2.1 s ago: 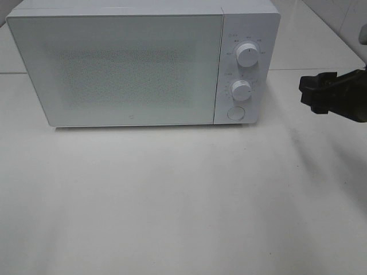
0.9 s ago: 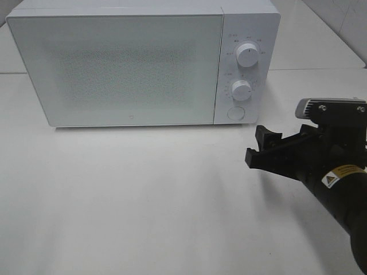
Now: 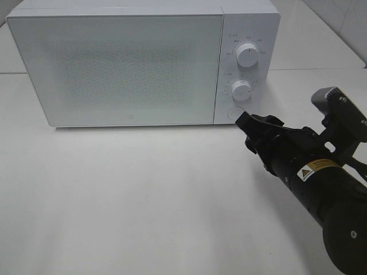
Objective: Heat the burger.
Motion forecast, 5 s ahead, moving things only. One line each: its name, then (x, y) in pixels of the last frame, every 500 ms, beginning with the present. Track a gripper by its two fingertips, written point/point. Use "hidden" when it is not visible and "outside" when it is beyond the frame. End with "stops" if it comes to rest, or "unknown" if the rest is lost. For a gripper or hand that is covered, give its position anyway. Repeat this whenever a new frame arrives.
white microwave door: (123, 71) (123, 71) (123, 71) (123, 71) (123, 71) (123, 71) (123, 71) (122, 75) (107, 98) (75, 124) (51, 140)
right gripper: (252, 116)/(255, 119) (256, 125)/(256, 130) (250, 132)/(250, 137) (244, 128)/(244, 132) (240, 117)/(240, 121) (236, 111)/(236, 115) stops

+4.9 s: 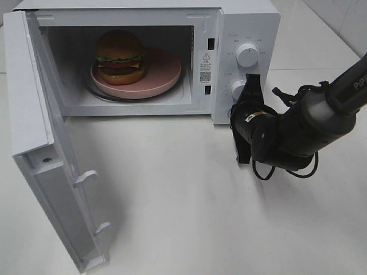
right gripper: (234, 107)/(234, 111) (236, 119)/(237, 123) (223, 127)/(225, 131) (230, 132)/(234, 137) (238, 122)/(240, 140) (249, 90)/(254, 133) (235, 89)/(239, 133) (194, 88)/(198, 131) (168, 79)/(172, 119) (149, 73)/(152, 111) (137, 74)/(140, 112)

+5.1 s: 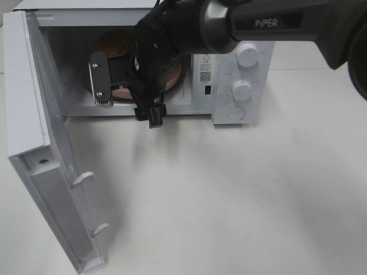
burger: (120, 58) (120, 58) (120, 58) (119, 57) (119, 58) (114, 66) (111, 80) (112, 95) (135, 117) (151, 122) (197, 119)
pink plate: (136, 73) (136, 73) (136, 73) (135, 73) (136, 73) (134, 80) (133, 94) (137, 108) (160, 132) (178, 139) (225, 140)
right gripper: (135, 74)/(138, 113) (136, 73)/(138, 110) (136, 76)/(138, 110) (136, 90)/(137, 98) (135, 91)/(136, 97) (133, 97)/(134, 103) (137, 101)/(138, 107) (146, 106)/(146, 112) (166, 96)/(168, 106) (197, 103)/(198, 113) (252, 108)/(253, 118)

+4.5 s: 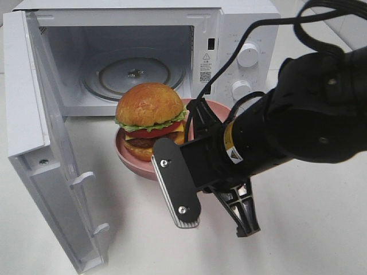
burger: (151, 122) (197, 119) (242, 115) (290, 109) (342, 106) (365, 119) hidden hidden hidden hidden hidden
pink plate: (178, 139) (225, 140) (271, 142) (317, 140) (353, 134) (366, 148) (366, 170) (366, 188) (366, 196) stops
right gripper: (197, 103)/(198, 113) (252, 108)/(253, 118) (307, 114)/(308, 123) (352, 114)/(353, 123) (363, 116)/(363, 125) (366, 138)/(366, 147) (365, 155)/(365, 163) (362, 159)/(362, 168) (349, 159)/(348, 178) (341, 162)/(330, 213) (335, 169)/(325, 223)

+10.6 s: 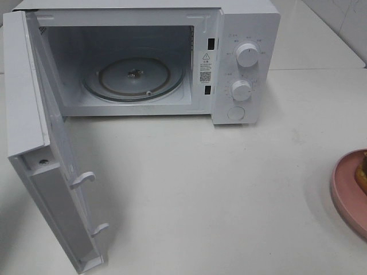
white microwave door: (49, 141) (61, 133) (102, 102) (119, 84) (122, 76) (122, 73) stops
left gripper: outside (18, 89)/(20, 96) (71, 91)/(73, 98) (112, 81)/(114, 87) (151, 65)/(153, 71) (175, 57)/(176, 63) (194, 50)/(195, 56) (200, 47)/(202, 52) (190, 71)/(194, 76) (173, 127)/(180, 132) (151, 161)/(159, 166)

